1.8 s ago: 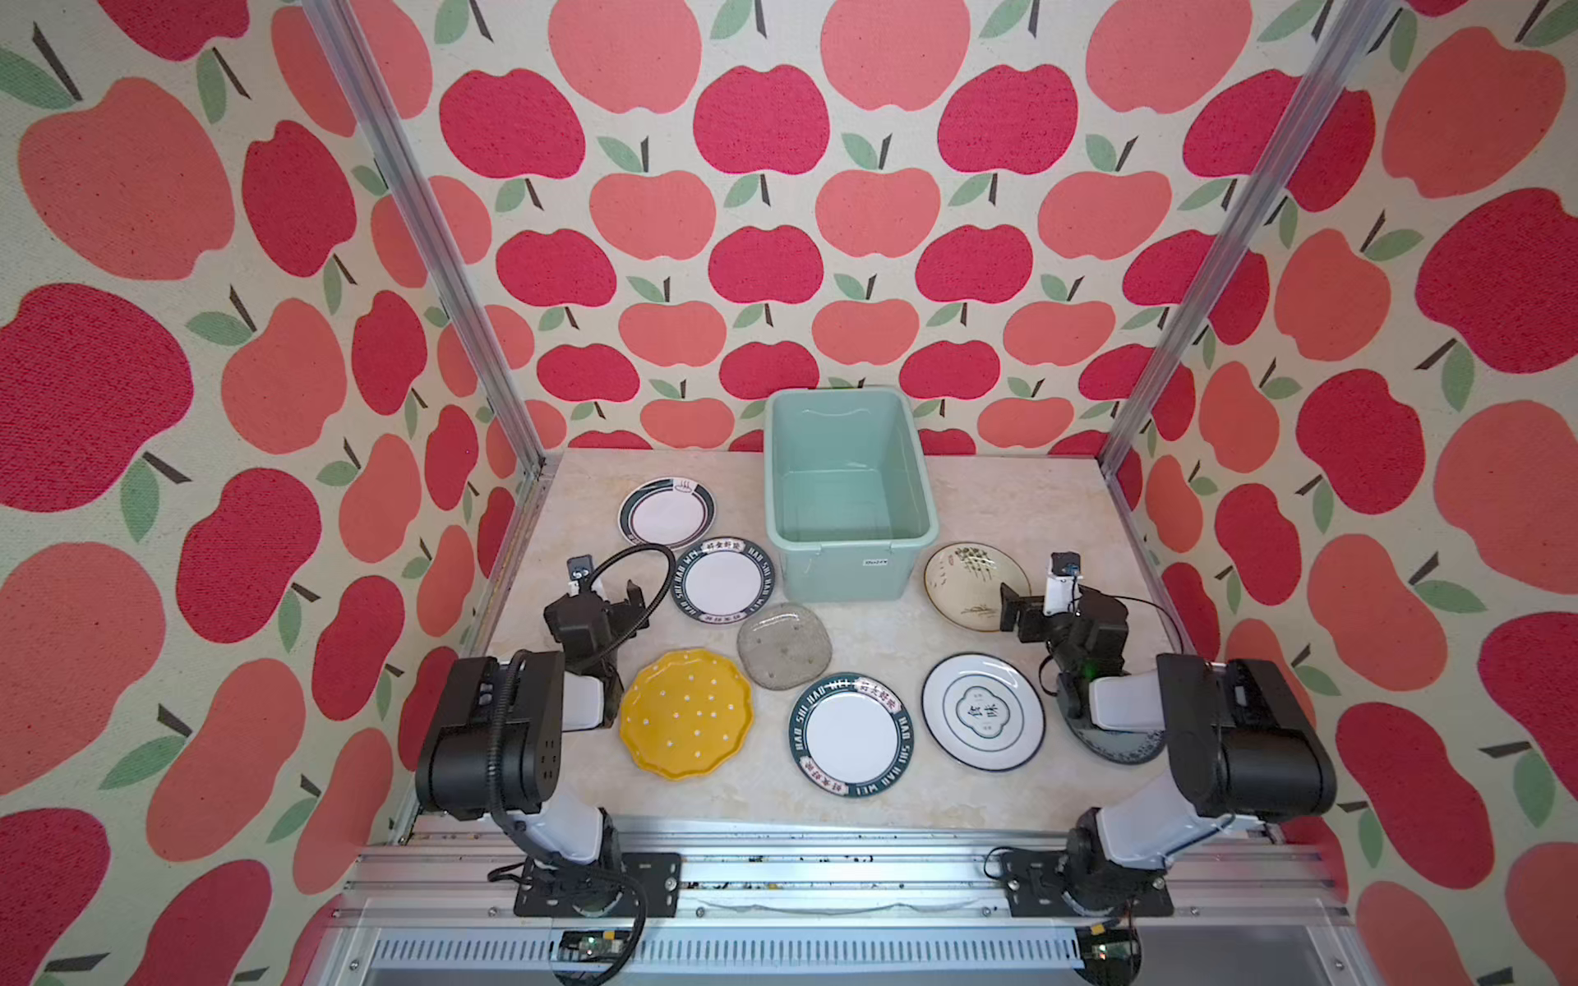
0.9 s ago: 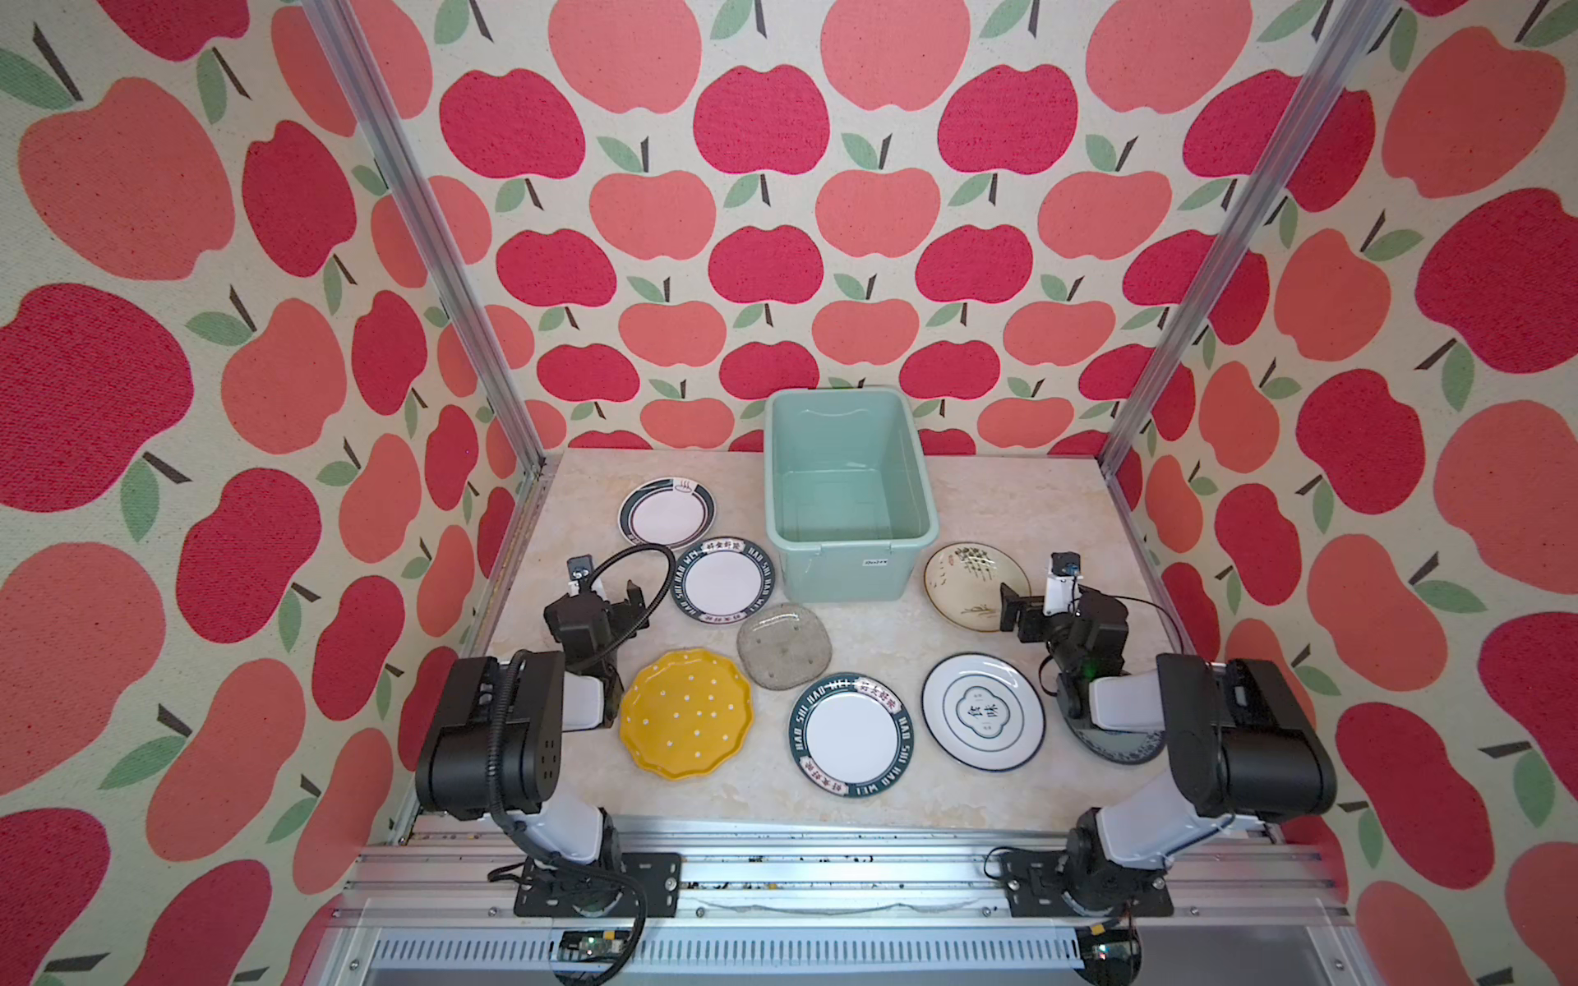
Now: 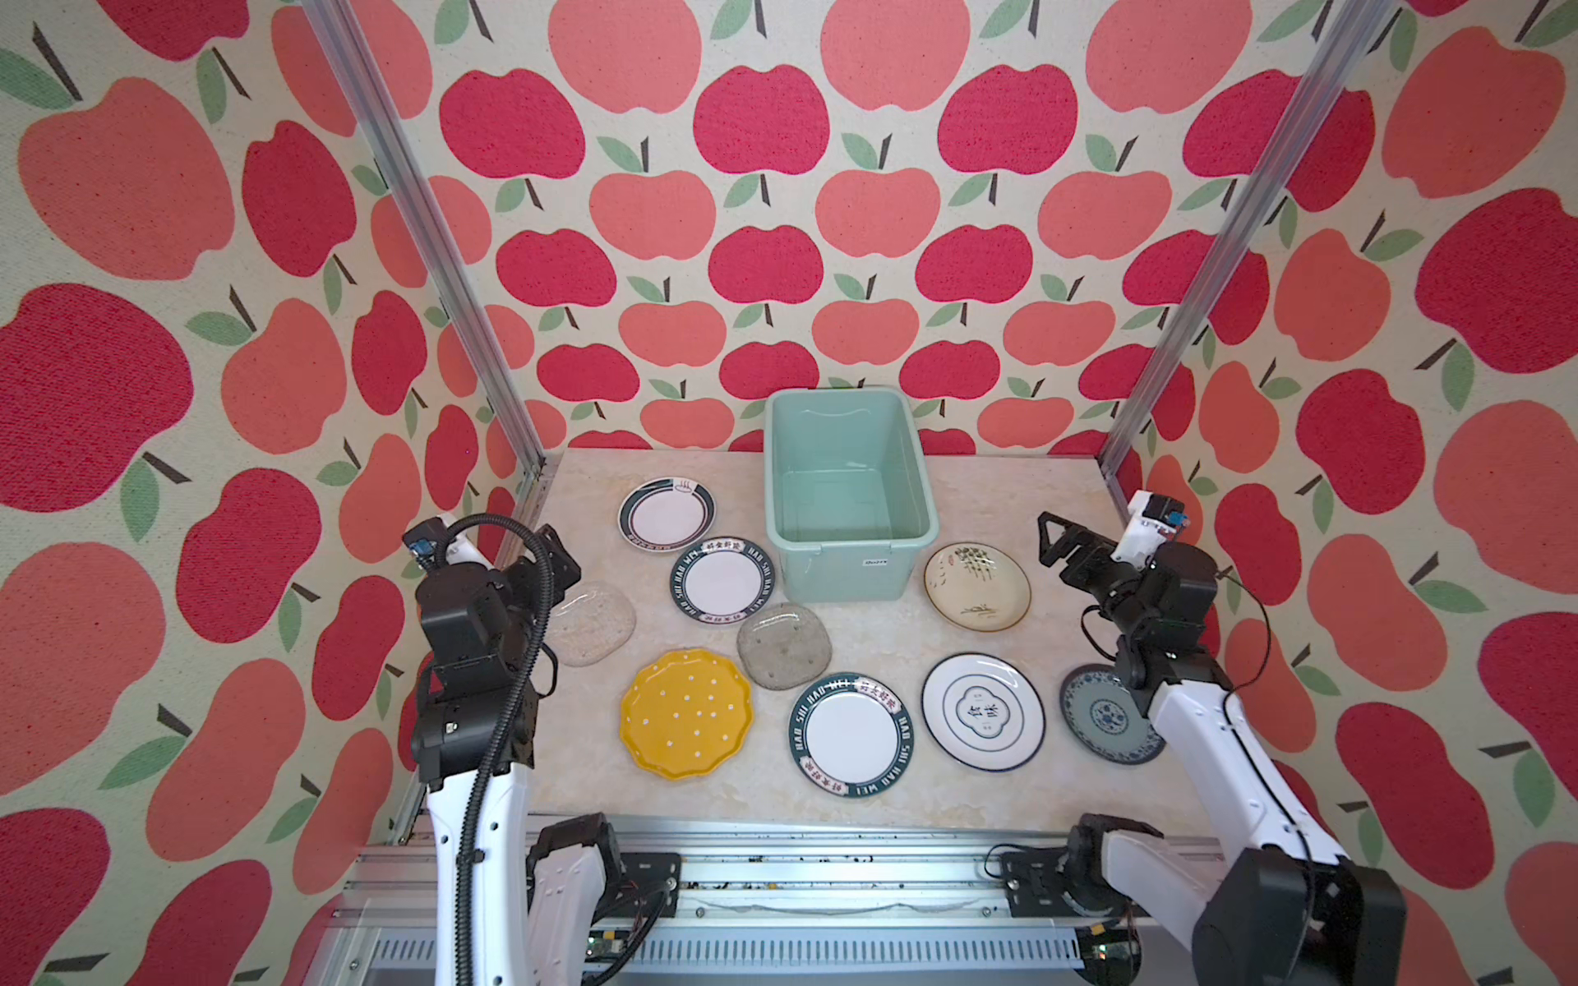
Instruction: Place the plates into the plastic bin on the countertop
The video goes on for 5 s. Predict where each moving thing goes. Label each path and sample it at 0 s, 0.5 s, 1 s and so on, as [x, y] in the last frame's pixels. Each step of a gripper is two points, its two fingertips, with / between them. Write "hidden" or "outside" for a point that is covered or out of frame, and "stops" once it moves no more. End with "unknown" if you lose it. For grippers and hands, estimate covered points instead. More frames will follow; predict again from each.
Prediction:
left gripper: [488, 532]/[550, 528] [556, 702]/[628, 638] [565, 722]/[646, 651] [579, 722]/[657, 656] [588, 725]/[661, 657] [591, 731]/[656, 656] [599, 725]/[652, 650] [606, 721]/[651, 648] stops
right gripper: [1043, 515]/[1100, 535] [934, 589]/[969, 628] [784, 648]/[804, 678] [746, 660]/[748, 689] [721, 667]/[713, 698] [714, 672]/[705, 701] [707, 684]/[718, 704] [704, 689]/[724, 705] stops

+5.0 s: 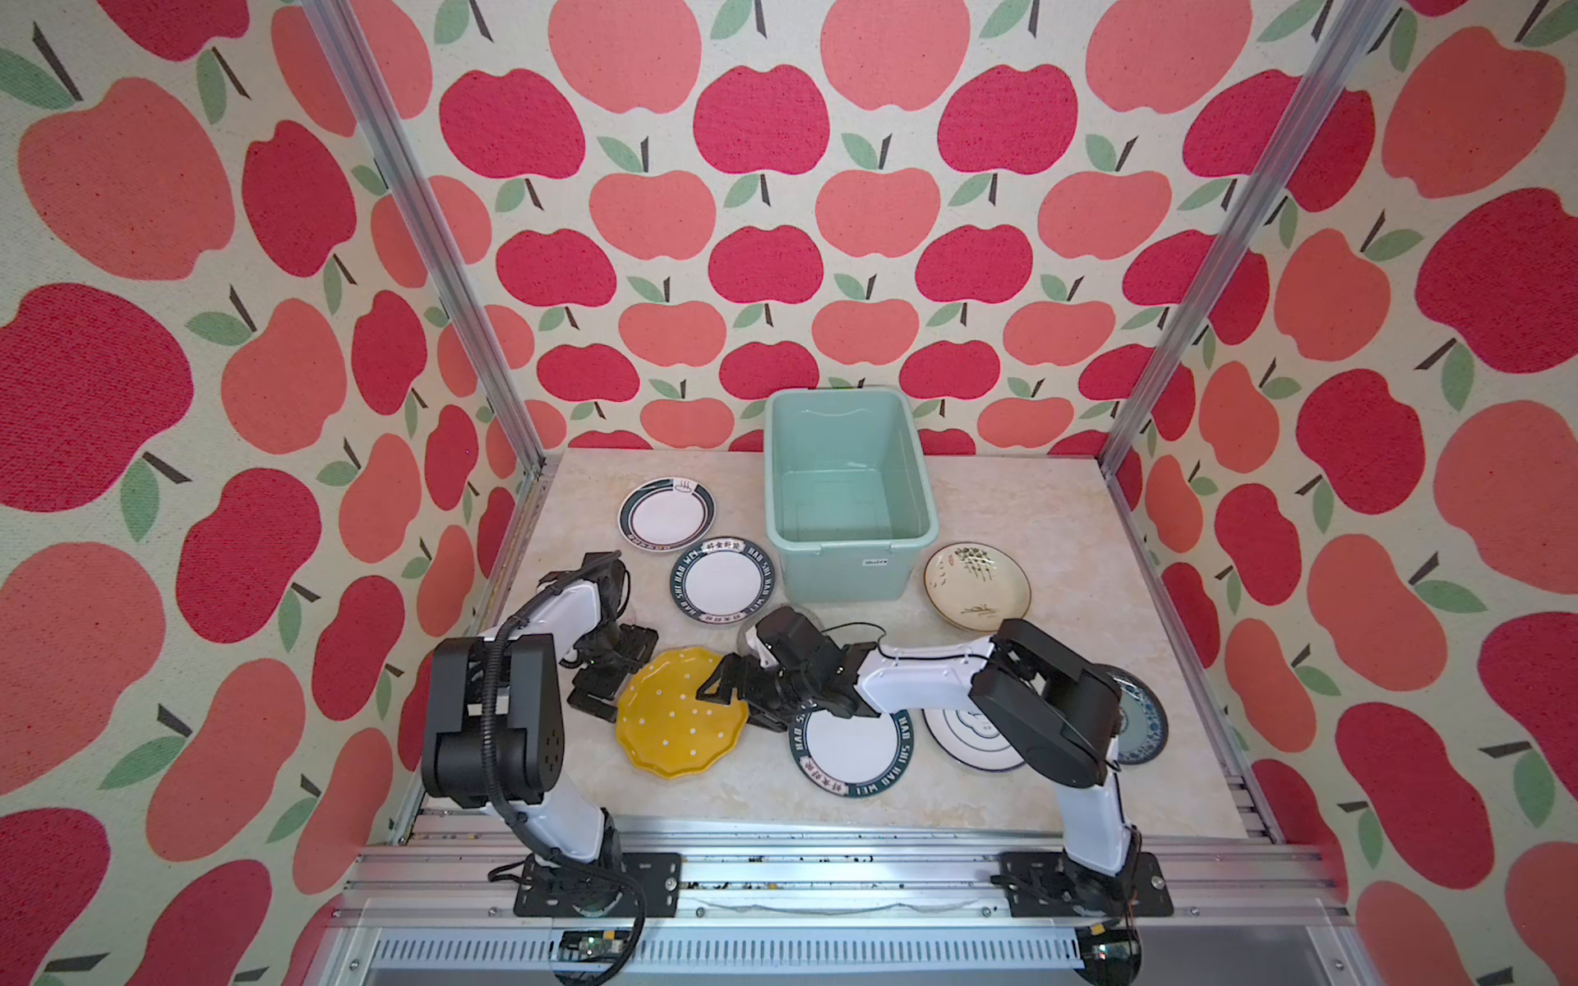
yellow dotted plate: [681, 710] [677, 709] [674, 708] [685, 715] [722, 653] [843, 471] [842, 465] [838, 455] [832, 452] [830, 478] [834, 501]
left gripper: [614, 720]/[656, 646] [614, 719]/[656, 644] [614, 718]/[656, 641] [609, 710]/[653, 631] [607, 621]/[636, 572] [661, 523]/[683, 510] [699, 496]/[723, 506] [726, 484]/[750, 508] [731, 488]/[754, 516] stops
right gripper: [695, 693]/[720, 707] [694, 695]/[712, 706] [693, 697]/[704, 705] [705, 705]/[713, 710] [745, 641]/[752, 648] [870, 468]/[878, 476] [863, 467]/[870, 476] [852, 459]/[860, 469] [840, 452]/[847, 463] [835, 474]/[842, 485] [842, 496]/[850, 506]

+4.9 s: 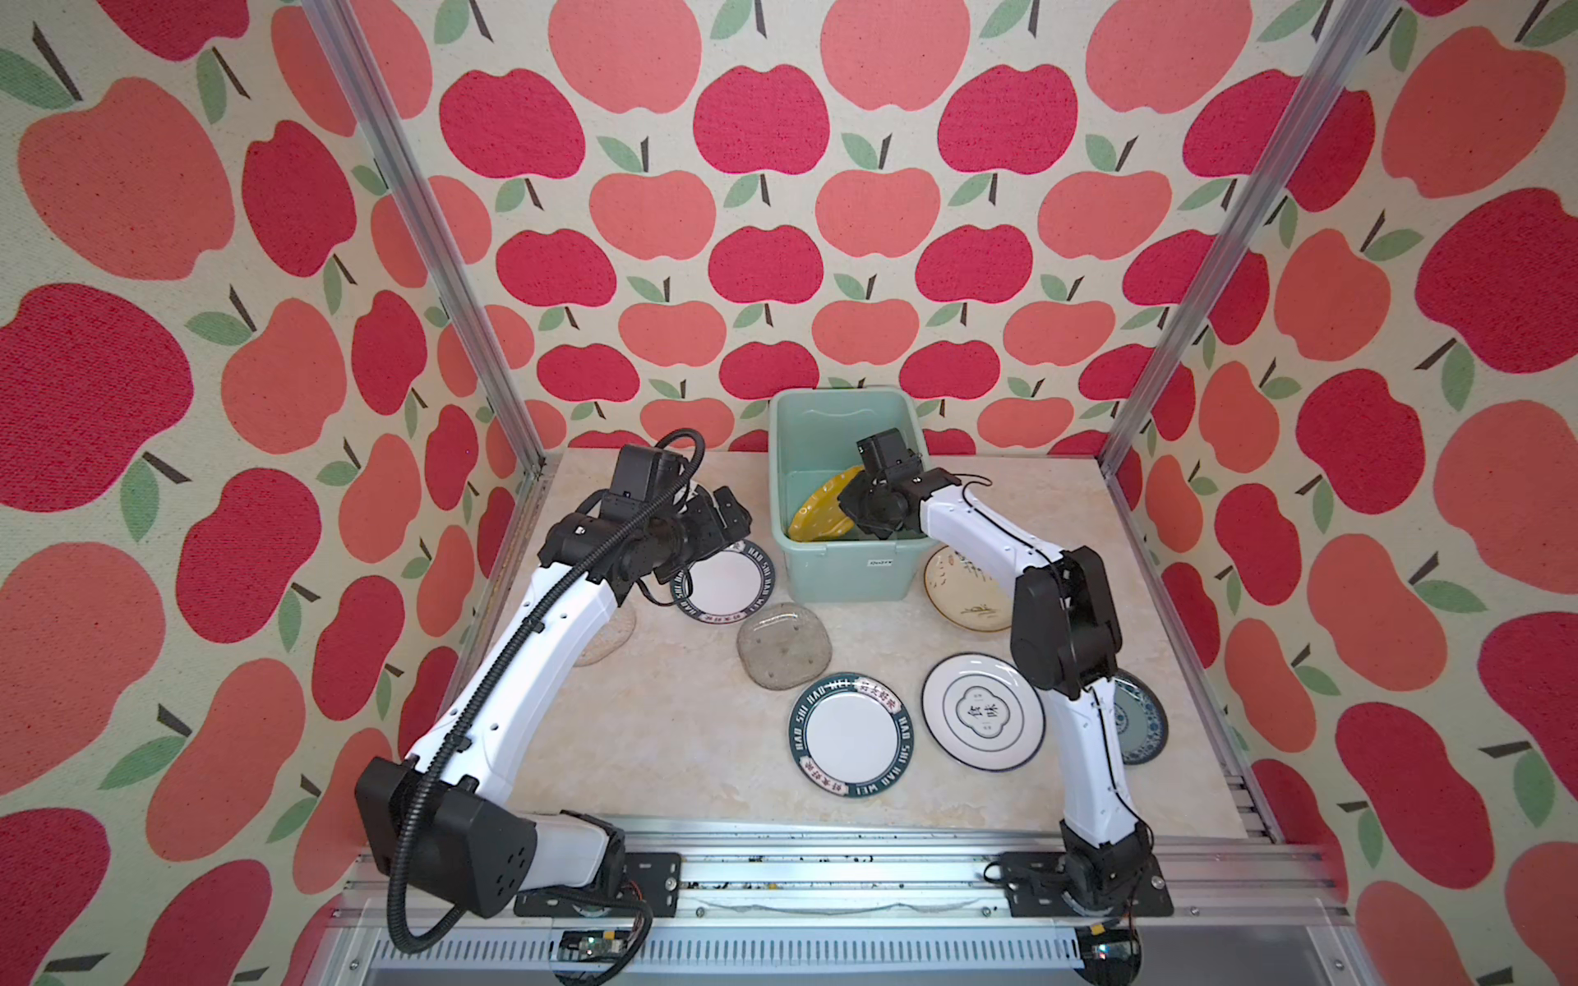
left gripper: [725, 491]/[750, 523] [736, 494]/[758, 526] [743, 497]/[763, 531] [748, 501]/[766, 535] [752, 505]/[769, 540] [747, 508]/[765, 544] [745, 514]/[761, 549] [745, 518]/[759, 552] [740, 512]/[756, 549] [714, 509]/[734, 549] [676, 515]/[700, 557]
right gripper: [838, 498]/[846, 508] [859, 487]/[867, 497] [846, 486]/[853, 496] [829, 488]/[837, 498] [824, 488]/[831, 498] [824, 488]/[832, 501] [822, 490]/[833, 507] [819, 490]/[828, 514] [816, 478]/[821, 510] [820, 449]/[826, 484] [828, 412]/[836, 449]

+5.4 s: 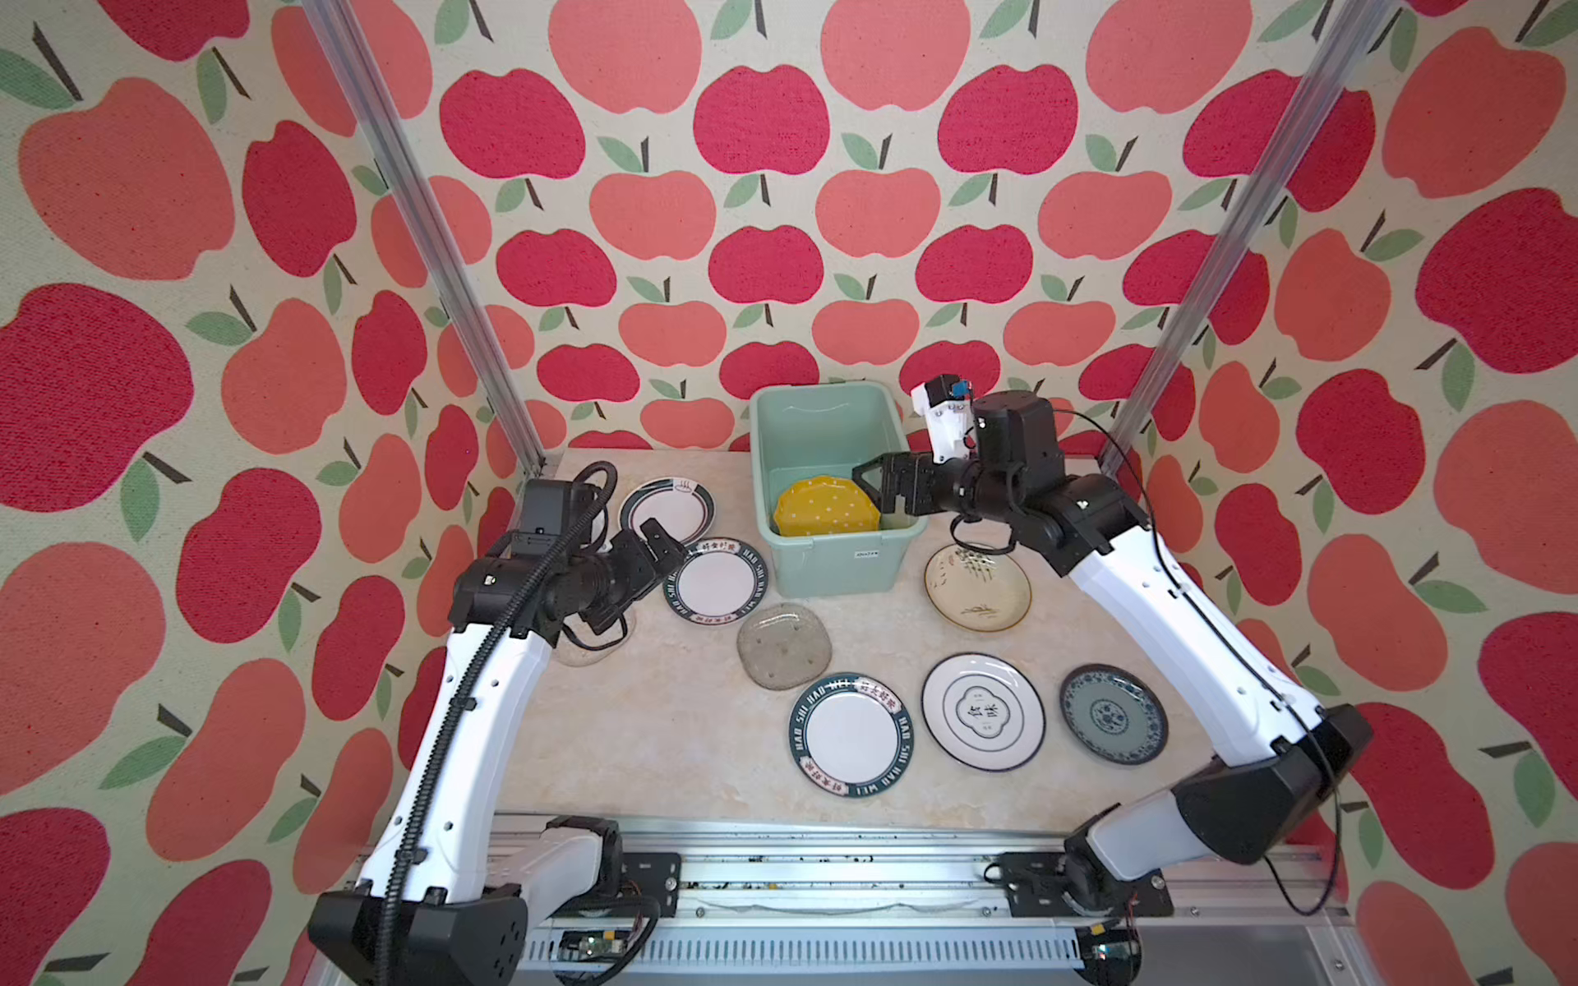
white plate with green and red rim: [666, 513] [666, 513] [666, 513] [666, 513] [666, 513] [671, 511] [669, 513] [650, 482] [687, 467] [759, 490] [788, 500]
left gripper: [653, 523]/[685, 560] [604, 520]/[636, 552] [599, 503]/[626, 528] [602, 509]/[622, 530] [603, 506]/[625, 530] [611, 500]/[634, 529] [618, 507]/[632, 528] [606, 494]/[612, 504] [636, 492]/[640, 499] [701, 515]/[703, 523] [732, 522]/[735, 529]
right gripper: [853, 471]/[875, 508] [856, 555]/[888, 587] [851, 567]/[885, 597] [838, 572]/[874, 599] [832, 577]/[870, 603] [832, 579]/[870, 604] [835, 565]/[870, 591] [842, 518]/[876, 548] [848, 476]/[879, 512] [845, 472]/[874, 509] [838, 490]/[864, 517]

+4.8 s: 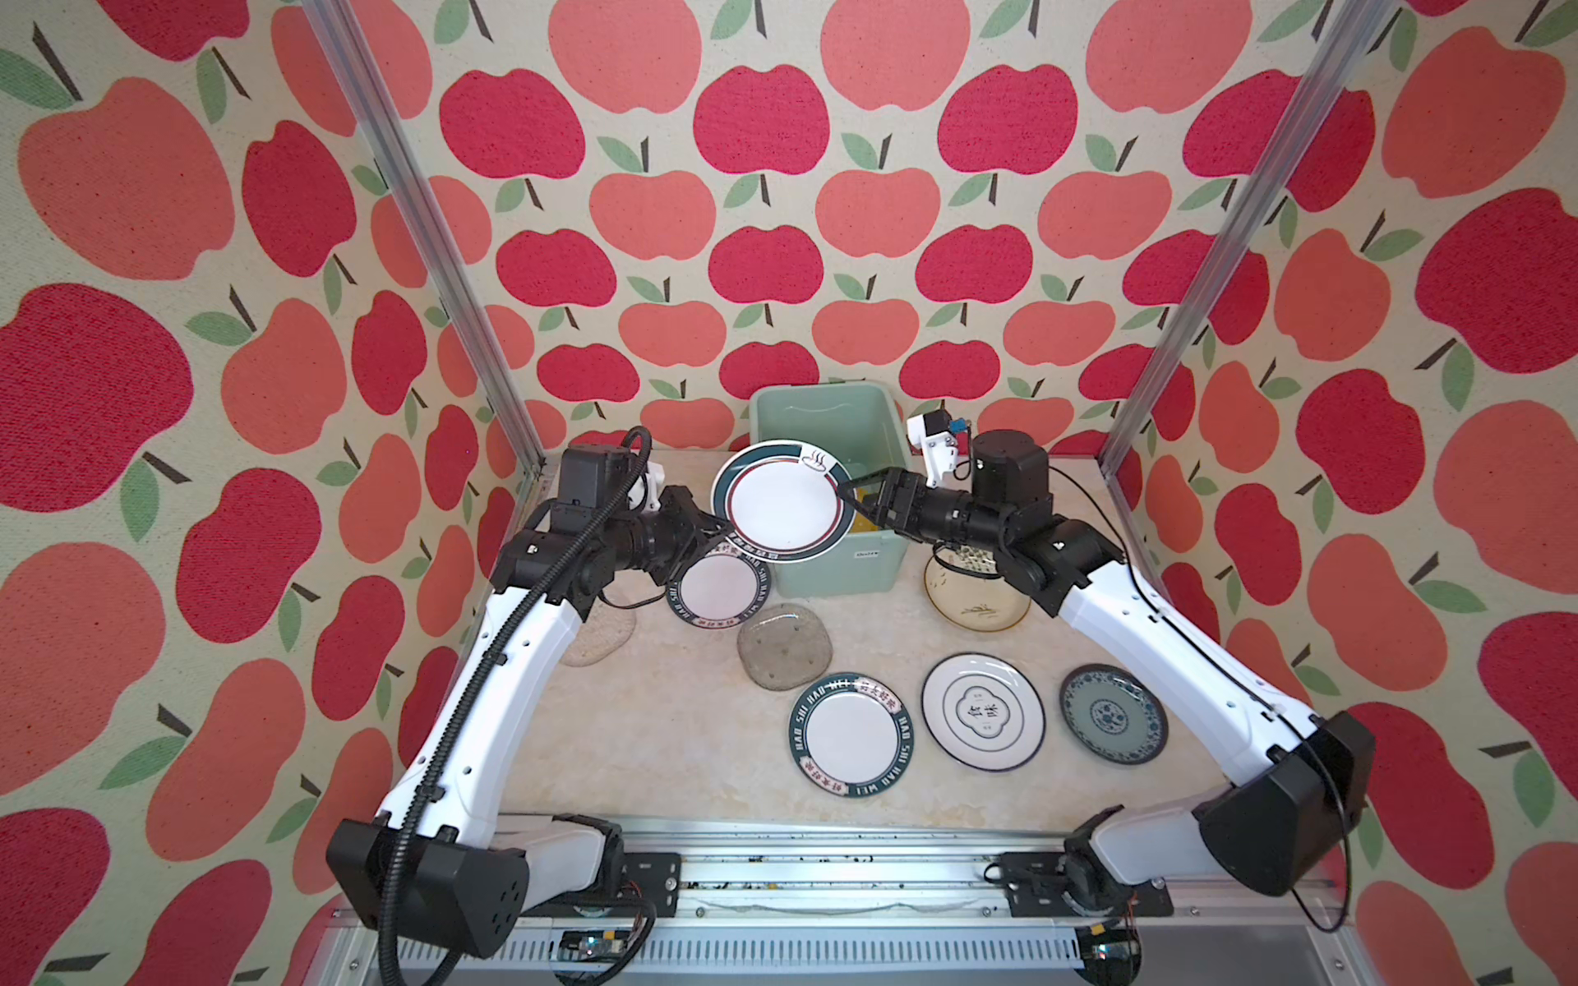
white plate with green and red rim: [784, 500] [794, 500] [805, 491] [810, 480] [823, 434] [825, 463] [826, 488] [826, 504] stops
left gripper: [727, 523]/[730, 530] [740, 520]/[742, 528] [749, 515]/[751, 524] [735, 486]/[753, 505] [679, 474]/[706, 485] stops
right gripper: [841, 486]/[868, 518] [833, 495]/[858, 515] [841, 490]/[854, 504] [842, 478]/[851, 490] [848, 439]/[855, 449] [838, 461]/[845, 471] [831, 480]/[838, 490] [836, 494]/[843, 504] [834, 509]/[841, 519] [826, 508]/[836, 525] [814, 494]/[838, 518]

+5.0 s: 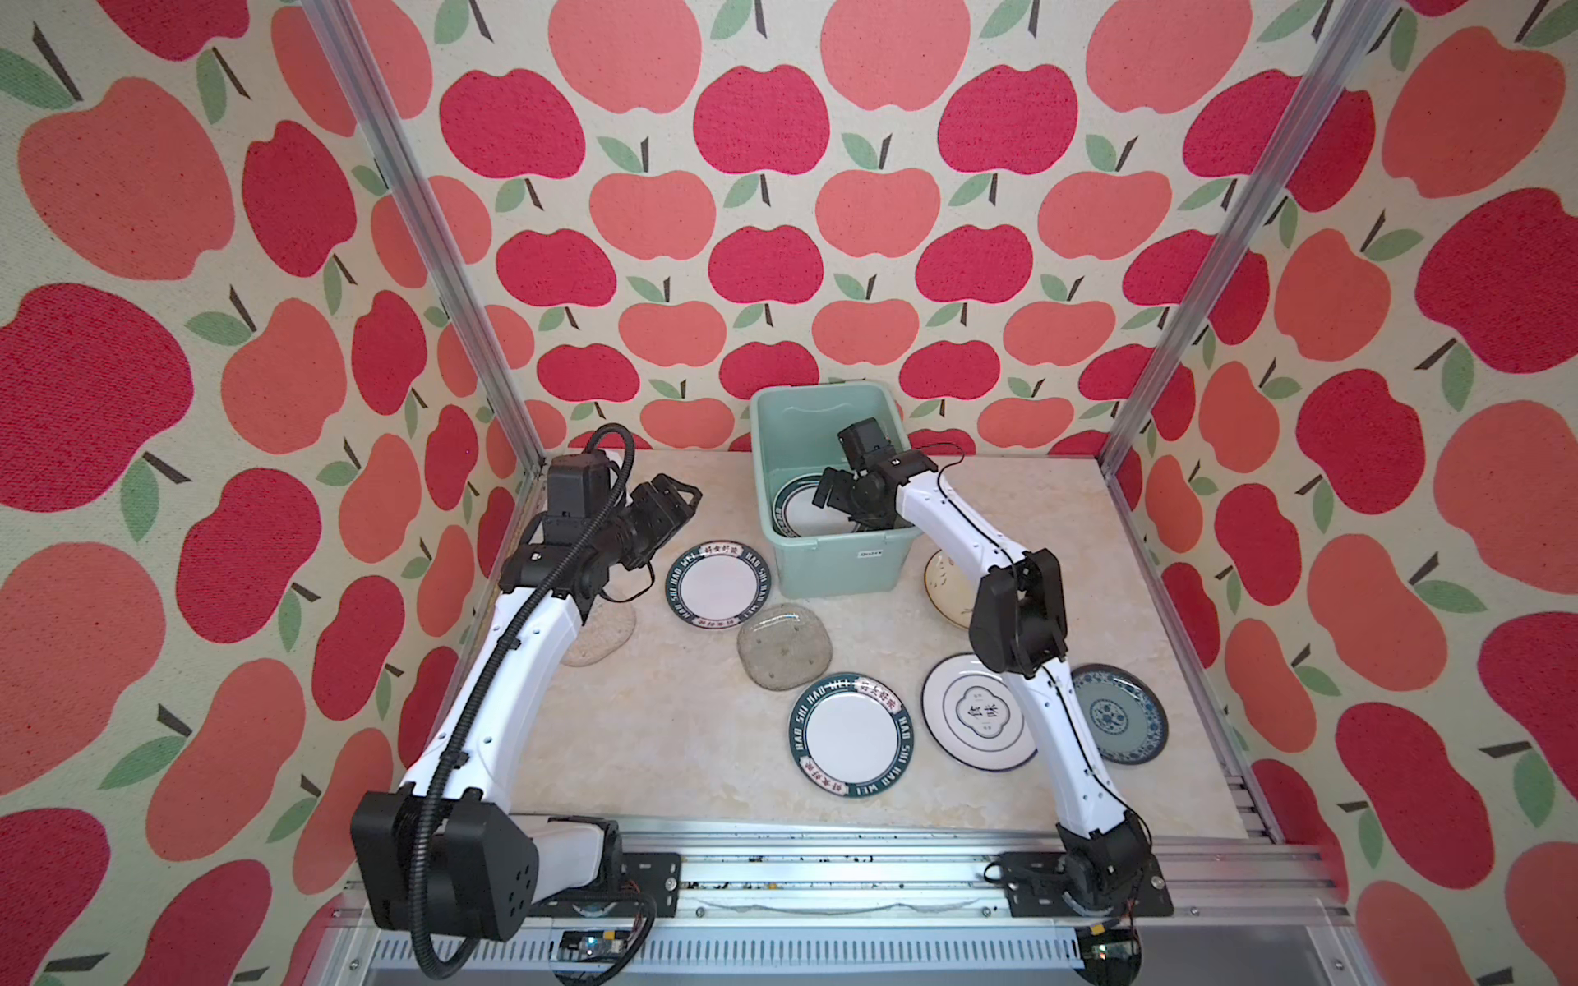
left gripper: [673, 478]/[700, 493] [678, 520]/[708, 540] [710, 594]/[738, 622] [785, 691]/[803, 725] [801, 702]/[813, 735] [792, 717]/[801, 747] [790, 719]/[800, 747] [783, 727]/[793, 750] [782, 732]/[792, 750] [779, 734]/[787, 751] [767, 737]/[772, 757]
right gripper: [814, 493]/[838, 518] [824, 465]/[837, 494] [847, 510]/[868, 538] [888, 656]/[930, 684] [882, 685]/[914, 704] [878, 697]/[899, 708] [877, 703]/[894, 710] [873, 706]/[887, 713] stops

